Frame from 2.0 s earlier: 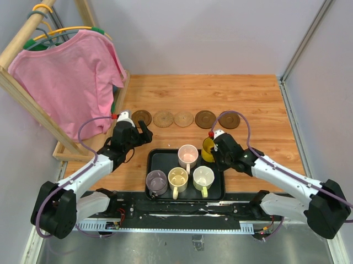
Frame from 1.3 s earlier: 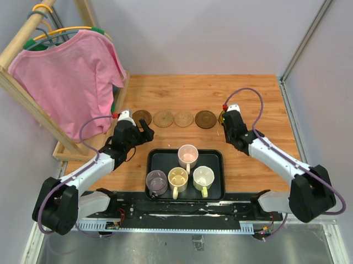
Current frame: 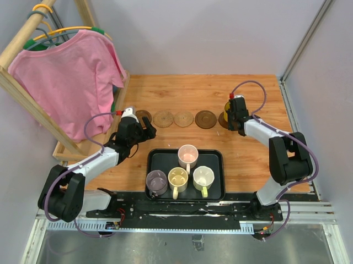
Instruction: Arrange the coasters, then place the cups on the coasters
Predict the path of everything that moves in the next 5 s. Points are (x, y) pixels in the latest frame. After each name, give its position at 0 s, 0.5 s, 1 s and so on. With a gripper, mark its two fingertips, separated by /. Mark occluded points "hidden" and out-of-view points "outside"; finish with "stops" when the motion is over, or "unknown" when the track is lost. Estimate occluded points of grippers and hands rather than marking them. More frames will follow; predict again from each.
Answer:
robot's left gripper: (141, 133)/(155, 129) (141, 133)/(155, 129) (141, 133)/(155, 129) (141, 133)/(155, 129) (141, 133)/(155, 129) (141, 132)/(155, 128) (143, 132)/(157, 128) (144, 134)/(159, 131) (146, 136)/(161, 133) stops
robot's right gripper: (232, 126)/(235, 126) (232, 127)/(234, 127) (231, 127)/(234, 127) (231, 128)/(233, 128) (227, 129)/(236, 129) (230, 126)/(242, 127) (219, 146)/(233, 145) (205, 167)/(222, 159) (201, 189)/(218, 177) (207, 188)/(223, 179) (208, 188)/(220, 182)

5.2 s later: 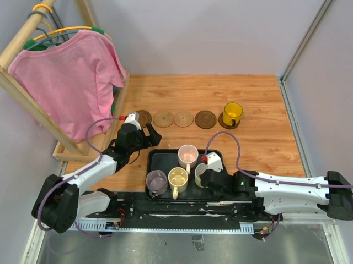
pale green and white mug: (205, 176) (205, 176) (206, 172) (209, 161) (211, 151) (212, 136) (209, 115) (207, 112) stops
robot's left gripper: (145, 139)/(161, 136) (146, 140)/(161, 137) (146, 140)/(161, 137) (146, 140)/(161, 137) (146, 140)/(161, 137) (144, 137)/(160, 135) (144, 130)/(160, 128) stops
robot's right gripper: (207, 189)/(218, 183) (209, 188)/(217, 184) (210, 188)/(213, 186) (213, 187)/(215, 186) (216, 173)/(219, 172) (217, 148)/(220, 147) (208, 129)/(211, 128) (206, 124)/(209, 124) stops

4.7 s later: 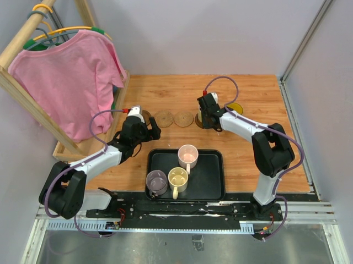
robot's left gripper: (144, 132)/(160, 130) (144, 132)/(160, 130) (144, 132)/(160, 130) (144, 132)/(161, 130) (144, 132)/(161, 130) (145, 132)/(161, 130) (145, 132)/(161, 130) (146, 132)/(162, 130) (153, 132)/(169, 133) (161, 138)/(177, 142) (156, 142)/(173, 145)
robot's right gripper: (206, 125)/(209, 125) (205, 125)/(207, 125) (201, 125)/(211, 125) (203, 123)/(211, 123) (206, 121)/(208, 121) (207, 122)/(210, 122) (204, 122)/(212, 122) (201, 125)/(212, 125) (199, 137)/(215, 135) (198, 148)/(213, 146) (184, 160)/(198, 155)

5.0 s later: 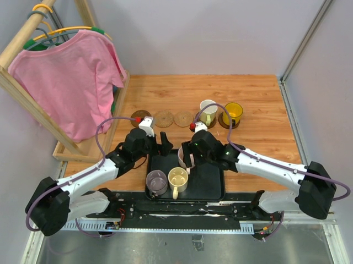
pink mug: (188, 157) (187, 157) (188, 157) (188, 157) (188, 157) (186, 149) (178, 128) hidden hidden hidden hidden
robot's left gripper: (156, 142)/(173, 145) (155, 143)/(171, 145) (155, 143)/(171, 145) (154, 143)/(171, 145) (154, 143)/(171, 145) (154, 144)/(170, 145) (145, 139)/(163, 138) (136, 140)/(155, 138) (137, 142)/(156, 140) stops
robot's right gripper: (184, 160)/(198, 155) (185, 168)/(199, 163) (194, 168)/(204, 165) (193, 170)/(201, 167) (195, 171)/(197, 170) (196, 170)/(198, 169) (180, 145)/(183, 144) (184, 127)/(186, 126) (181, 125)/(184, 124) (185, 126)/(187, 126) (185, 126)/(187, 126)

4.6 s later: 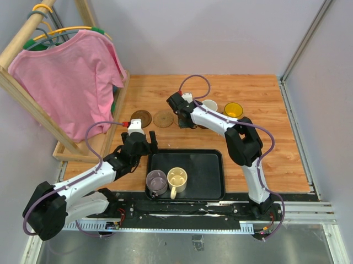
cream yellow mug: (177, 181) (177, 181) (177, 181) (177, 181) (177, 181) (177, 181) (177, 181) (177, 181) (177, 181) (178, 181) (181, 174)
robot's left gripper: (138, 143)/(156, 142) (138, 143)/(157, 143) (139, 144)/(157, 143) (139, 144)/(157, 143) (140, 144)/(158, 143) (140, 144)/(159, 144) (147, 144)/(164, 146) (150, 151)/(166, 153) (148, 151)/(165, 153) stops
robot's right gripper: (186, 127)/(188, 126) (184, 126)/(187, 126) (182, 126)/(187, 125) (180, 125)/(186, 125) (179, 126)/(185, 126) (179, 131)/(187, 131) (190, 131)/(205, 130) (191, 154)/(197, 150) (177, 167)/(181, 161) (178, 174)/(181, 170) (187, 165)/(188, 165)

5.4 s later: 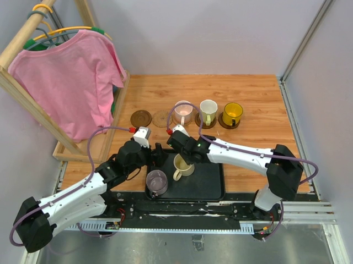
cream yellow mug: (184, 166) (185, 164) (185, 163) (185, 163) (185, 163) (184, 160) (184, 151) (171, 135) (157, 119) (157, 109) (161, 110)
robot's left gripper: (151, 150)/(168, 154) (162, 154)/(176, 163) (171, 161)/(185, 172) (170, 164)/(183, 174) (173, 164)/(183, 172) (178, 168)/(179, 169) (177, 161)/(179, 162) (162, 130)/(165, 131) (151, 124)/(153, 124) (158, 115)/(160, 115) (160, 119)/(162, 119)
robot's right gripper: (190, 157)/(191, 157) (188, 153)/(197, 149) (206, 140)/(223, 136) (216, 139)/(234, 137) (213, 140)/(232, 138) (213, 140)/(232, 138) (214, 141)/(232, 139) (217, 141)/(235, 139) (216, 138)/(234, 137) (214, 139)/(231, 136) (214, 139)/(231, 136)

